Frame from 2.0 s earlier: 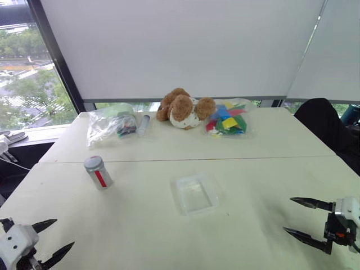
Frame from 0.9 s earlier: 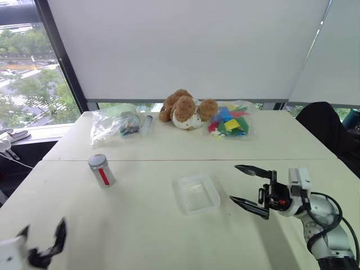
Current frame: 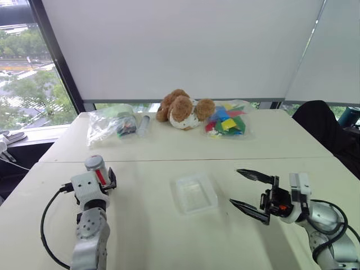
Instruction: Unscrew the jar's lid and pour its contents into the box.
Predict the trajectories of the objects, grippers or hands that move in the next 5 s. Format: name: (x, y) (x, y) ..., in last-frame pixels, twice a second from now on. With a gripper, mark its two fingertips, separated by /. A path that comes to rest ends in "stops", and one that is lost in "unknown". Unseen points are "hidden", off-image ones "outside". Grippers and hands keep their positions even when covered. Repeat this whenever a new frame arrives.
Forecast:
silver jar with red stripe: (100, 173) (100, 173) (102, 172) (137, 170) (169, 187) (177, 190) (177, 190) stops
round grey lid: (94, 162) (94, 162) (98, 161) (133, 157) (167, 172) (176, 174) stops
left gripper: (82, 173)/(110, 167) (86, 172)/(114, 167) (93, 167)/(110, 162) (136, 161)/(147, 169) (170, 175)/(180, 190) (178, 177)/(189, 194) (178, 177)/(188, 195) (175, 175)/(186, 191) stops
right gripper: (236, 170)/(229, 199) (236, 168)/(228, 196) (235, 168)/(226, 195) (208, 147)/(200, 175) (176, 155)/(170, 182) (166, 163)/(161, 184) (168, 162)/(167, 186) (174, 155)/(174, 185) (168, 153)/(165, 183) (164, 152)/(160, 180) (184, 151)/(179, 176)

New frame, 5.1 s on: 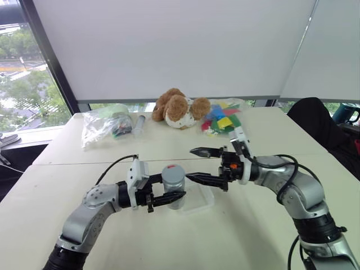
silver jar with red stripe: (174, 188) (175, 189) (180, 192) (180, 192) (180, 192) (178, 191) (177, 192) (178, 192) (177, 191) (165, 184) (155, 175)
round grey lid: (173, 174) (174, 174) (179, 177) (179, 177) (179, 177) (178, 177) (177, 178) (177, 178) (187, 171) (237, 161) (271, 191)
left gripper: (176, 177)/(186, 192) (177, 177)/(187, 194) (182, 180)/(192, 198) (182, 180)/(192, 197) (182, 180)/(192, 197) (180, 180)/(190, 197) (179, 181)/(189, 198) (179, 180)/(189, 198) (179, 179)/(189, 196) (166, 173)/(178, 188) (156, 166)/(167, 177)
right gripper: (190, 151)/(184, 175) (175, 152)/(173, 181) (163, 154)/(159, 181) (164, 159)/(163, 187) (168, 161)/(167, 188) (180, 163)/(179, 189) (182, 161)/(184, 188) (168, 165)/(169, 192) (177, 162)/(177, 180) (233, 153)/(226, 162) (275, 180)/(260, 187)

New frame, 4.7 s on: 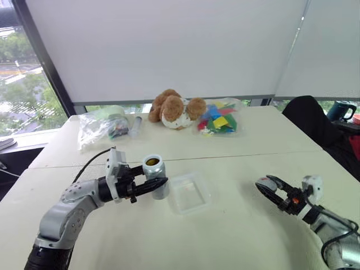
silver jar with red stripe: (156, 177) (155, 174) (156, 169) (175, 149) (188, 153) (174, 160) (126, 172) (77, 184) (78, 188) stops
round grey lid: (267, 184) (274, 196) (275, 196) (282, 199) (282, 199) (282, 198) (280, 198) stops
left gripper: (157, 168)/(168, 179) (155, 165)/(166, 175) (157, 160)/(167, 174) (173, 153)/(184, 141) (189, 155)/(199, 153) (174, 160)/(186, 160) (121, 171)/(136, 168) (67, 181)/(87, 175) (66, 186)/(91, 183) (65, 199)/(89, 206) (71, 210)/(88, 231)
right gripper: (266, 175)/(255, 183) (281, 182)/(263, 190) (253, 177)/(244, 204) (247, 183)/(238, 210) (247, 184)/(236, 209) (242, 182)/(231, 207) (232, 176)/(223, 203) (222, 170)/(216, 200) (228, 175)/(222, 205) (250, 187)/(244, 217) (268, 190)/(264, 222)

